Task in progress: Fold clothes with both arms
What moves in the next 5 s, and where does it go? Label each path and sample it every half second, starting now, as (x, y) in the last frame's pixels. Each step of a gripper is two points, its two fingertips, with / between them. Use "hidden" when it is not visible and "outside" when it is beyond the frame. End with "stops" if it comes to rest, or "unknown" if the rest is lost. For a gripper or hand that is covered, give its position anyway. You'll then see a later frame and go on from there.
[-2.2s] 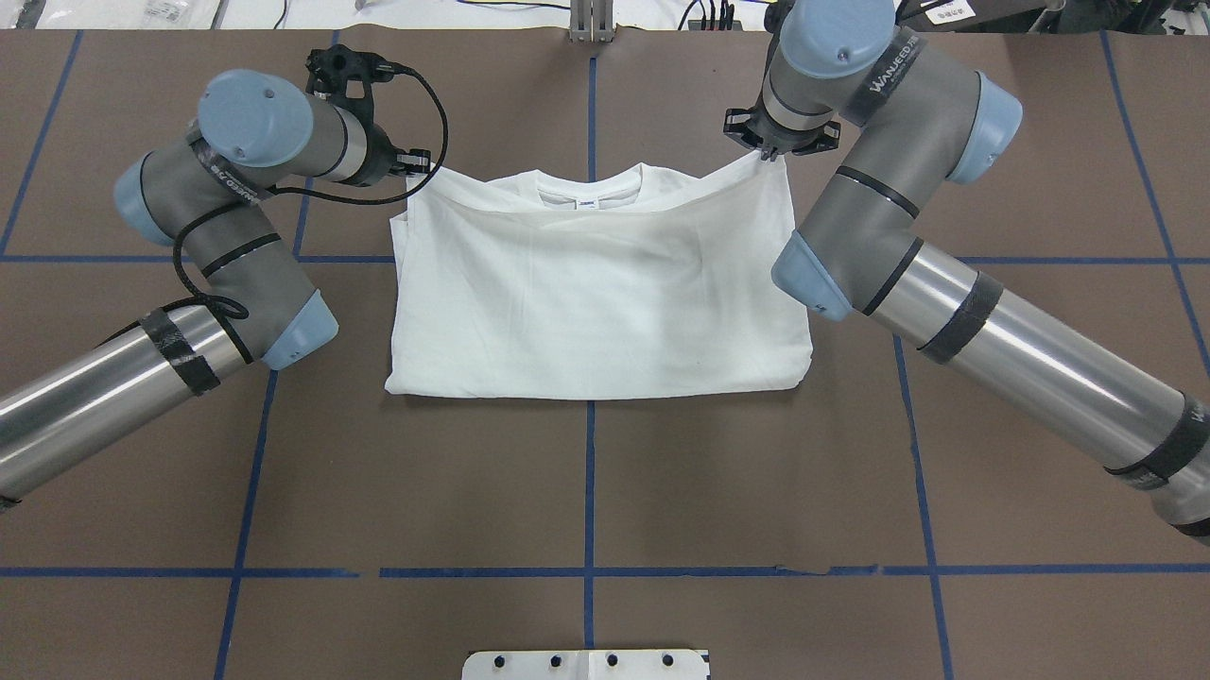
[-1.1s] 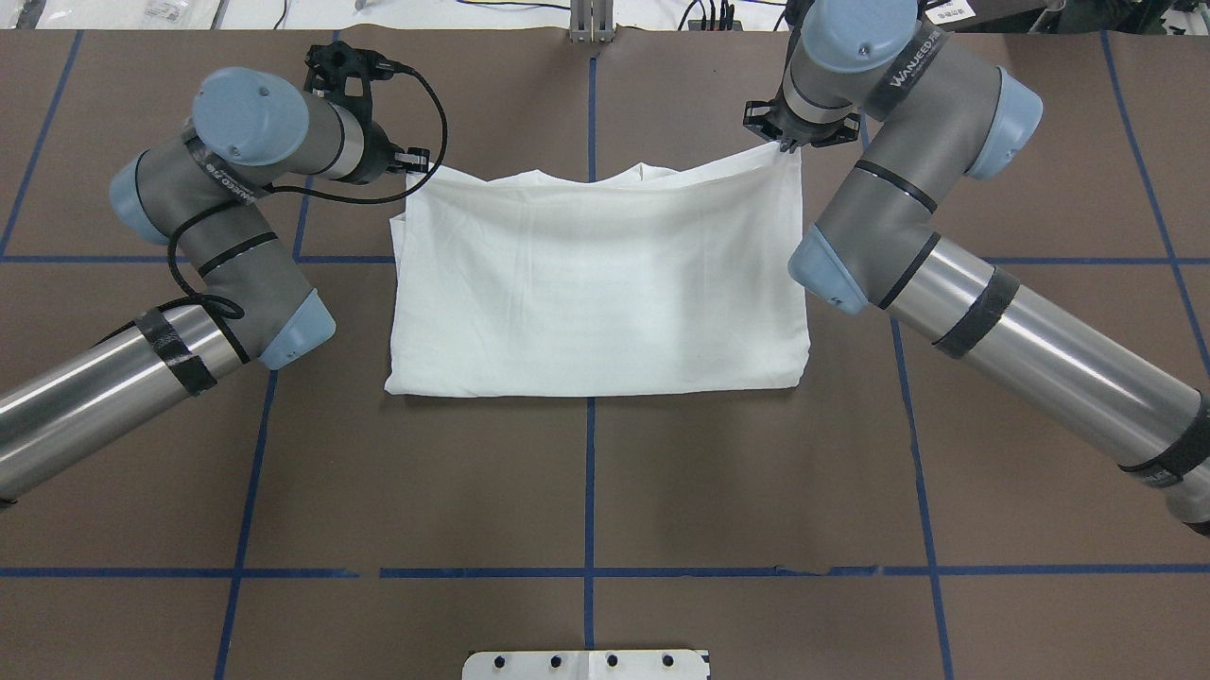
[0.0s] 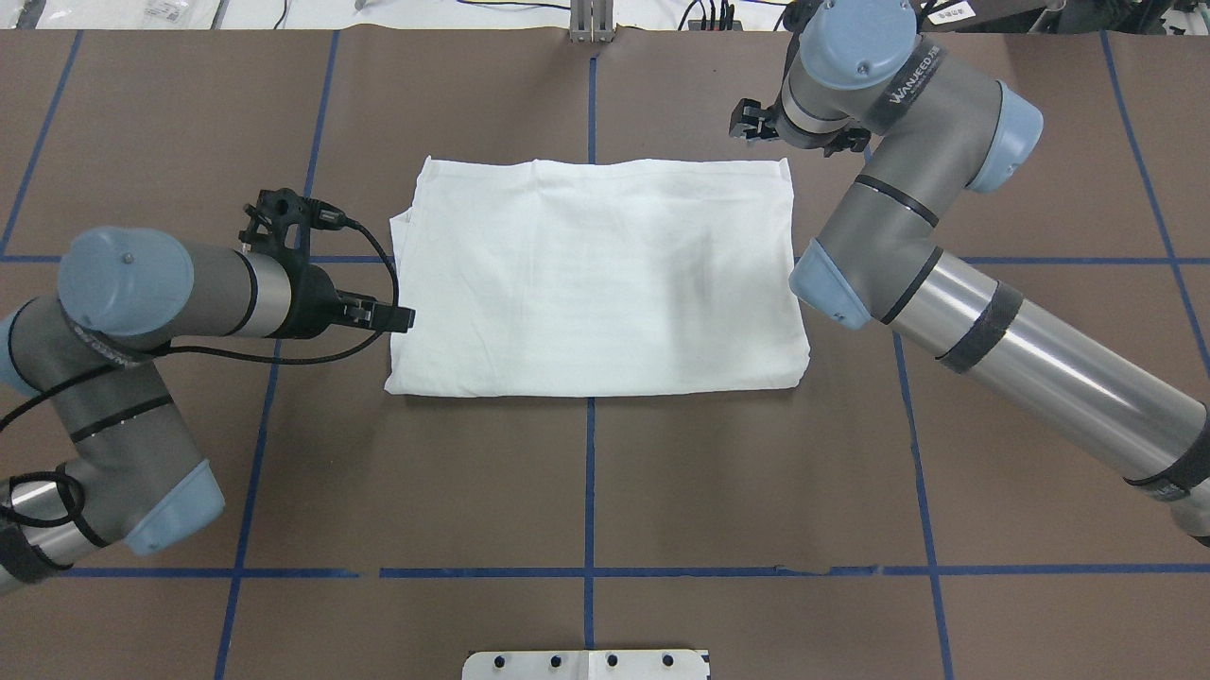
white T-shirt: (596, 280) (596, 280) (596, 280) (595, 280) (590, 280) (533, 272) (503, 255) (473, 238) (450, 225) stops
robot's left gripper: (353, 303)/(413, 319) (376, 376)/(435, 387) (392, 385)/(428, 391) (407, 389)/(411, 390) (392, 379)/(394, 379) (285, 247)/(287, 247) (274, 113)/(276, 114) (286, 80)/(289, 81) (249, 79)/(301, 100) (231, 80)/(294, 106) (229, 83)/(292, 109)
robot's right gripper: (753, 143)/(822, 151) (749, 147)/(819, 156) (745, 150)/(815, 159) (742, 153)/(813, 161) (737, 157)/(807, 164) (731, 165)/(802, 173) (711, 180)/(782, 187) (672, 202)/(742, 213) (599, 225)/(666, 251) (551, 263)/(609, 299) (546, 294)/(602, 328)

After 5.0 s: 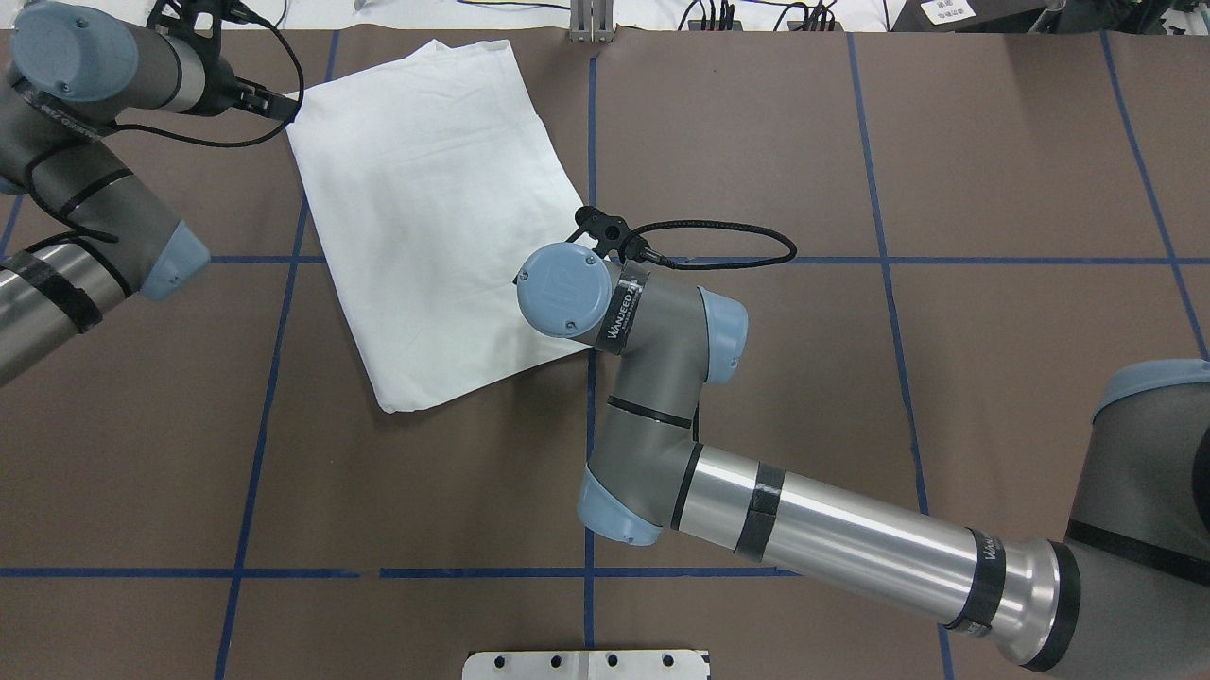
white T-shirt: (450, 225) (450, 225) (450, 225) (450, 225) (459, 230) (476, 240) (492, 250) (536, 305) (548, 346) stops
robot's left gripper: (229, 83)/(292, 109) (226, 85)/(290, 111) (225, 86)/(289, 112) (225, 87)/(288, 112) (225, 87)/(288, 112) (228, 87)/(291, 111) (238, 92)/(300, 116) (244, 97)/(305, 120) (249, 101)/(310, 124) (266, 127)/(324, 148) (271, 243)/(328, 252)
robot's right gripper: (546, 294)/(602, 329) (546, 304)/(602, 337) (540, 305)/(595, 338) (532, 305)/(582, 335) (541, 311)/(557, 321) (548, 317)/(551, 319) (599, 327)/(602, 329) (656, 410)/(660, 412) (624, 473)/(628, 475) (602, 430)/(642, 444) (608, 409)/(680, 429)

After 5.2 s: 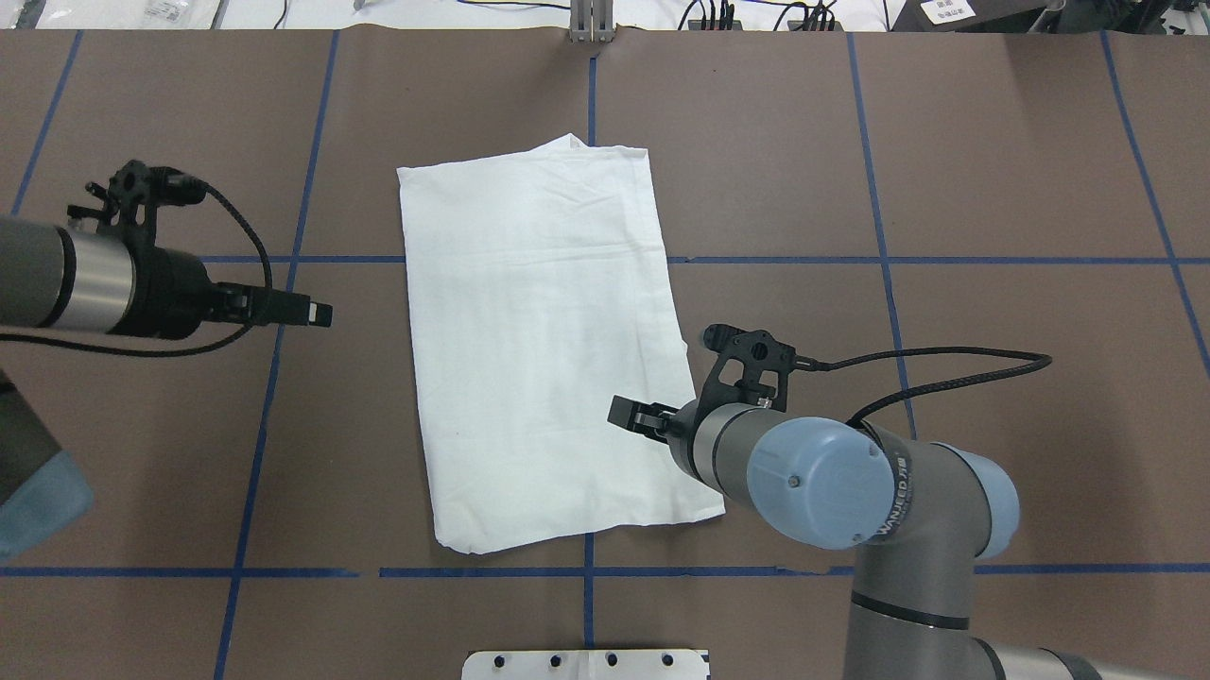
robot's left gripper: (277, 310)/(334, 315) (357, 484)/(417, 470) (414, 528)/(470, 511) (423, 539)/(478, 522) (442, 536)/(483, 524) (446, 536)/(485, 525) (460, 534)/(485, 526) (477, 528)/(479, 528) stops
robot's right gripper: (626, 412)/(698, 432) (656, 418)/(728, 439) (658, 418)/(730, 439) (657, 419)/(730, 440) (656, 420)/(729, 440) (657, 420)/(730, 440) (661, 419)/(733, 439) (657, 433)/(726, 461) (655, 468)/(719, 503) (642, 477)/(705, 513) (627, 478)/(690, 514)

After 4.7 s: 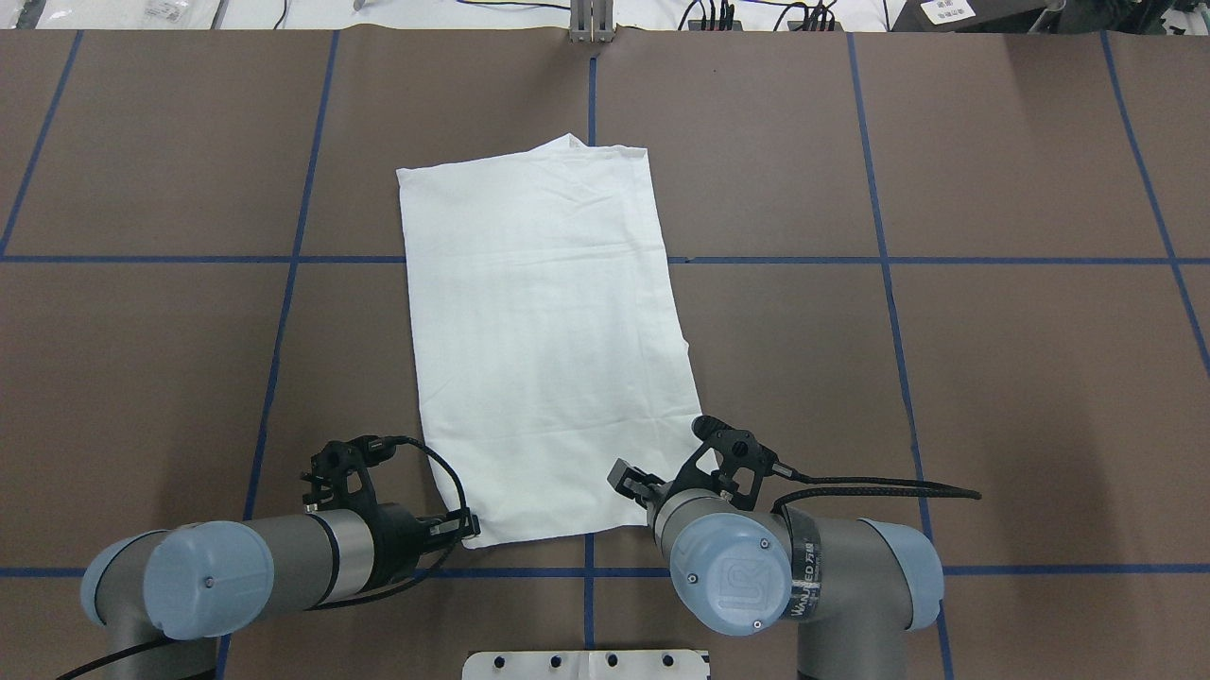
white T-shirt: (548, 348) (548, 348) (548, 348) (548, 348) (545, 352) (543, 380) (541, 408) (536, 395) (531, 375) (525, 363) (518, 347)
robot's left gripper: (476, 524)/(478, 524) (476, 524)/(478, 523) (476, 523)/(479, 522) (477, 522)/(479, 521) (483, 523)/(485, 522) (485, 541)/(488, 541) (473, 558)/(475, 557) (451, 486)/(453, 486) (448, 385)/(451, 384) (432, 328)/(434, 328) (421, 307)/(424, 306)
robot's right gripper: (634, 478)/(697, 514) (622, 476)/(685, 512) (618, 474)/(678, 509) (621, 473)/(655, 494) (632, 471)/(638, 475) (642, 478)/(649, 483) (645, 527)/(653, 532) (614, 457)/(622, 462) (609, 358)/(616, 362) (582, 303)/(588, 307) (573, 280)/(579, 283)

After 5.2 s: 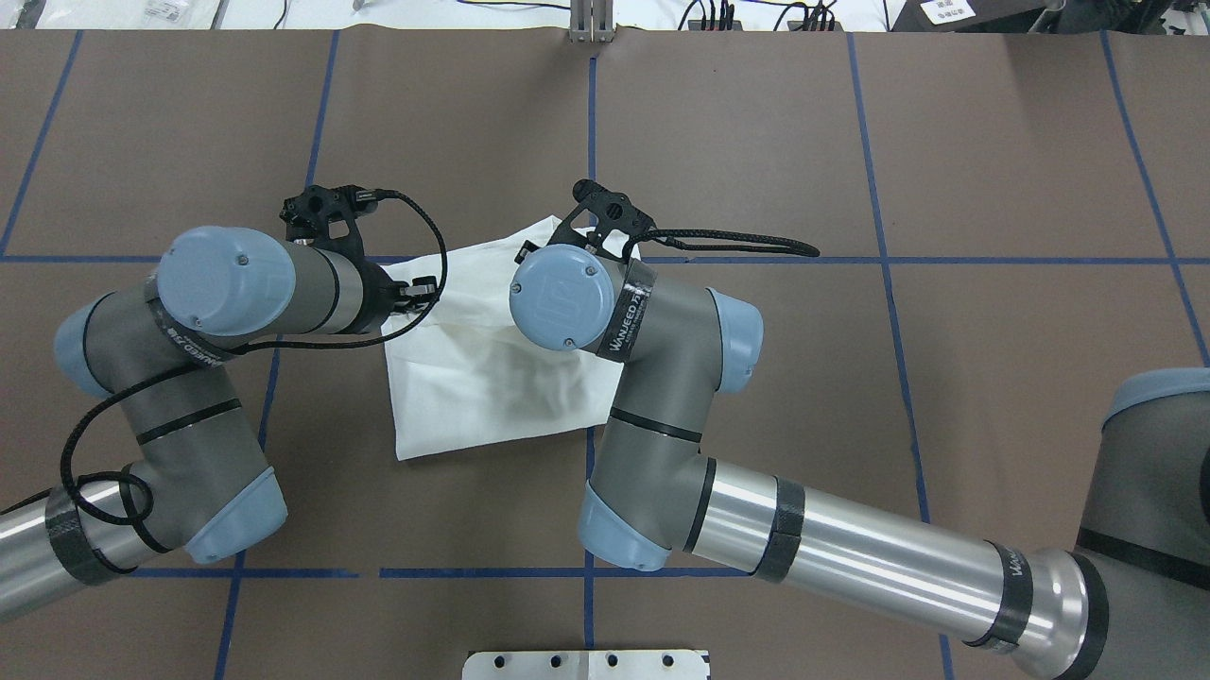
robot's left gripper: (419, 304)/(421, 304) (400, 294)/(427, 292) (349, 267)/(417, 270) stops
robot's right gripper: (570, 277)/(577, 281) (555, 260)/(583, 274) (521, 262)/(585, 291) (514, 291)/(576, 316) (544, 273)/(605, 293) (581, 204)/(642, 219) (560, 200)/(622, 216) (553, 245)/(597, 256) (566, 253)/(595, 259) (584, 238)/(586, 238) (609, 224)/(610, 224)

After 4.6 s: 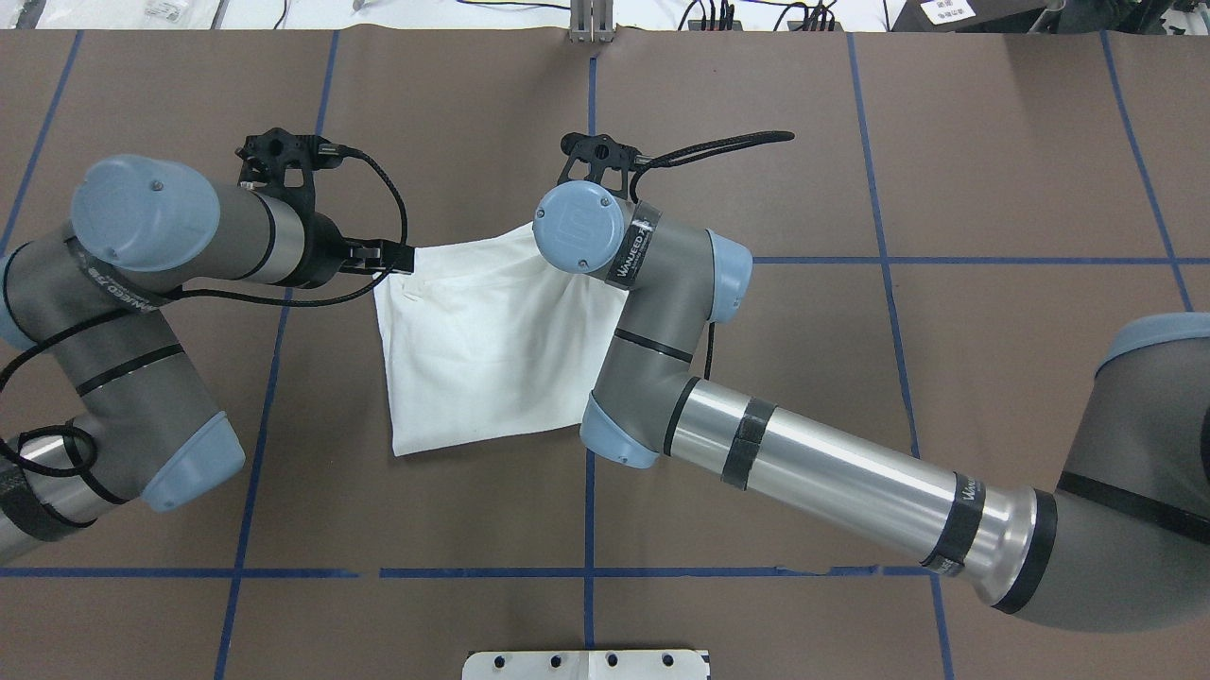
white T-shirt: (514, 336) (532, 321) (547, 312) stops
robot's left gripper: (340, 263)/(409, 265) (341, 263)/(410, 265) (341, 263)/(410, 265) (341, 262)/(410, 264) (320, 265)/(390, 271) (95, 202)/(169, 232) outside outside outside outside outside
robot's right gripper: (587, 234)/(589, 234) (614, 225)/(615, 225) (643, 235)/(644, 235) (638, 226)/(661, 231) (660, 178)/(723, 187) (857, 156)/(931, 146) (1159, 193)/outside outside outside stops

